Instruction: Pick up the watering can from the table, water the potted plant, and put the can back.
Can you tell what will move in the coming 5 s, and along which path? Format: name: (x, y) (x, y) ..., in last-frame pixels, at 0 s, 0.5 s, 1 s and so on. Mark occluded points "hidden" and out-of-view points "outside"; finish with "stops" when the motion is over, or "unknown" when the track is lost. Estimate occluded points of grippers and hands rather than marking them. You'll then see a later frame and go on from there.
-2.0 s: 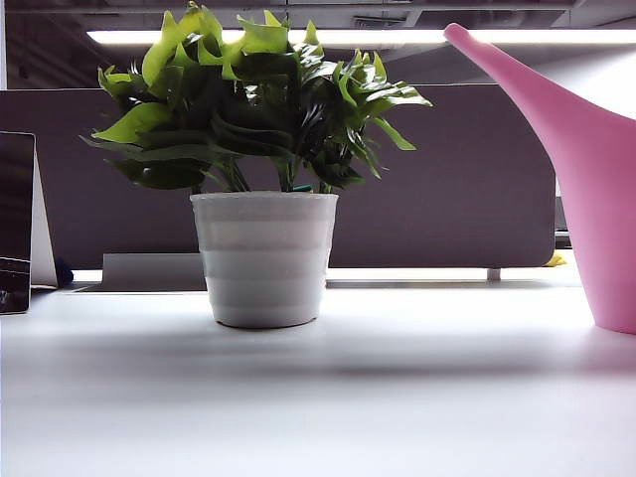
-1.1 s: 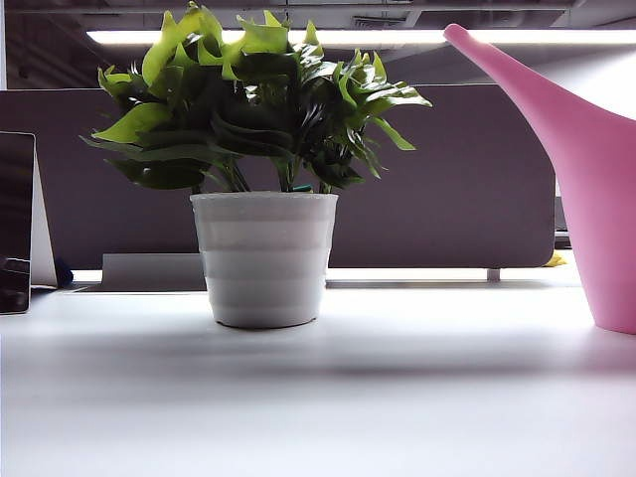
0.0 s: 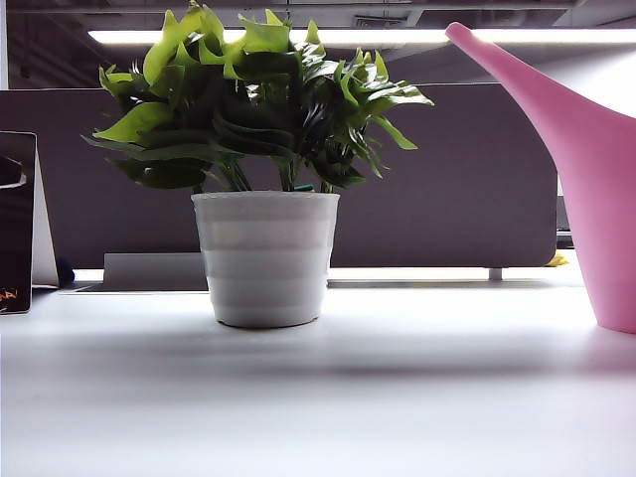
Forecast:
pink watering can: (604, 186) (604, 186) (604, 186) (604, 186) (604, 186) (606, 184) (603, 165) (589, 112) (578, 83) (574, 62) (575, 55)

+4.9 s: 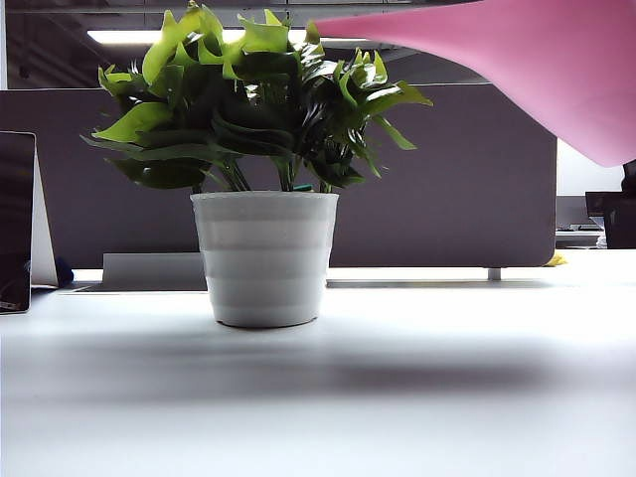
pink watering can: (574, 58) (577, 49) (580, 46) (581, 41) (581, 37) (576, 28) (576, 29) (574, 26) (575, 20) (604, 22) (600, 66)

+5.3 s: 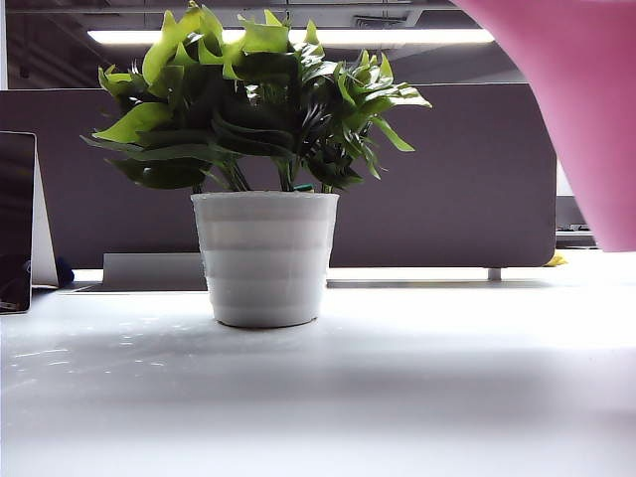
pink watering can: (598, 89) (591, 154) (589, 178) (590, 190) (591, 190) (590, 191) (586, 198) (584, 203) stops

